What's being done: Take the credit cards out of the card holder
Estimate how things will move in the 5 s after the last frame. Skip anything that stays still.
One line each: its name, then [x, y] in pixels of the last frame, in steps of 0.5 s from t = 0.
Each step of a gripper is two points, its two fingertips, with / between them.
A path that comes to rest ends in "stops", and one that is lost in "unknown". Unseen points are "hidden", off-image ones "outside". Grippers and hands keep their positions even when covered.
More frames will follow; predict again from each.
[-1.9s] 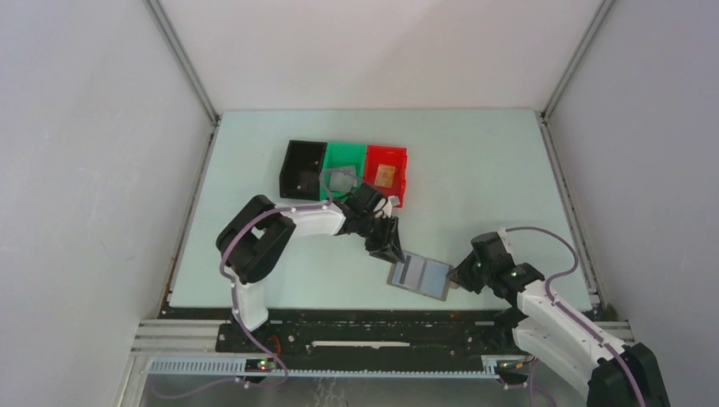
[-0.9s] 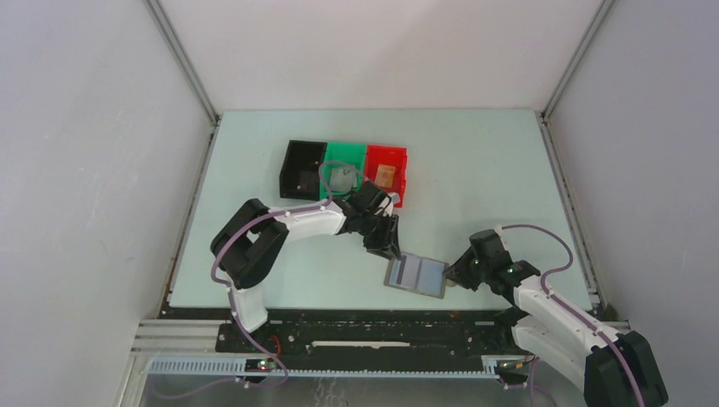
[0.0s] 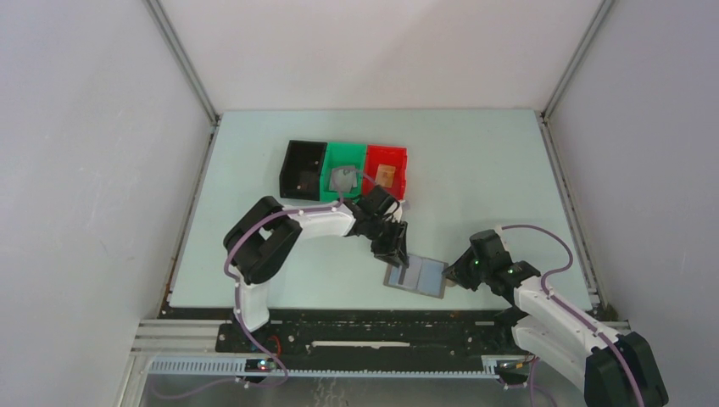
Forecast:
light grey credit card: [409, 271] [408, 271] [408, 271] [415, 274] [424, 278] [425, 278] [424, 278] [423, 278] [423, 278] [409, 270] [403, 268]
robot's left gripper: [400, 265]/[408, 266] [399, 264]/[406, 264] [398, 263]/[404, 264] [412, 269]/[418, 269] [430, 269]/[436, 269] [418, 260]/[423, 258] [415, 269]/[421, 267] [413, 273]/[420, 271] [418, 273]/[418, 273] [399, 263]/[399, 263] [396, 261]/[396, 261]

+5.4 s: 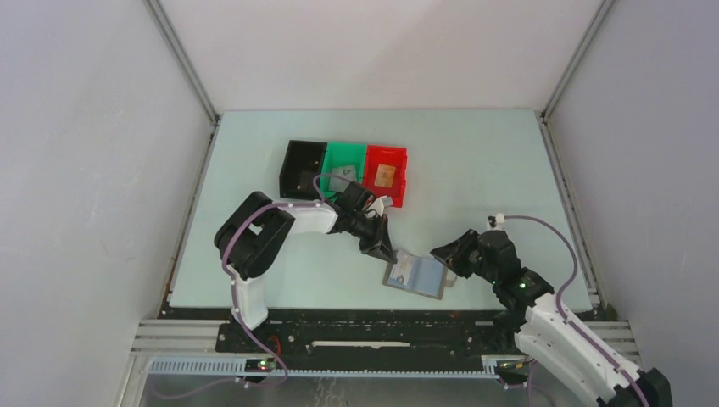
light grey credit card: [403, 268] [402, 268] [402, 267] [401, 267] [400, 268] [357, 215] [342, 181] [340, 169] [343, 179] stops
robot's left gripper: [396, 261]/[396, 261] [396, 261]/[396, 261] [396, 261]/[396, 261] [397, 264]/[398, 263] [396, 268]/[396, 268] [354, 210]/[354, 210] [331, 159]/[331, 159] [340, 170]/[340, 170] [339, 169]/[342, 169] [363, 213]/[366, 214] [339, 202]/[345, 203]
robot's right gripper: [432, 252]/[436, 256] [412, 264]/[415, 267] [407, 268]/[411, 271] [406, 267]/[410, 270] [408, 265]/[411, 268] [429, 254]/[435, 260] [430, 258]/[436, 264] [434, 259]/[440, 264] [434, 260]/[440, 265] [436, 259]/[442, 264] [462, 200]/[489, 215]

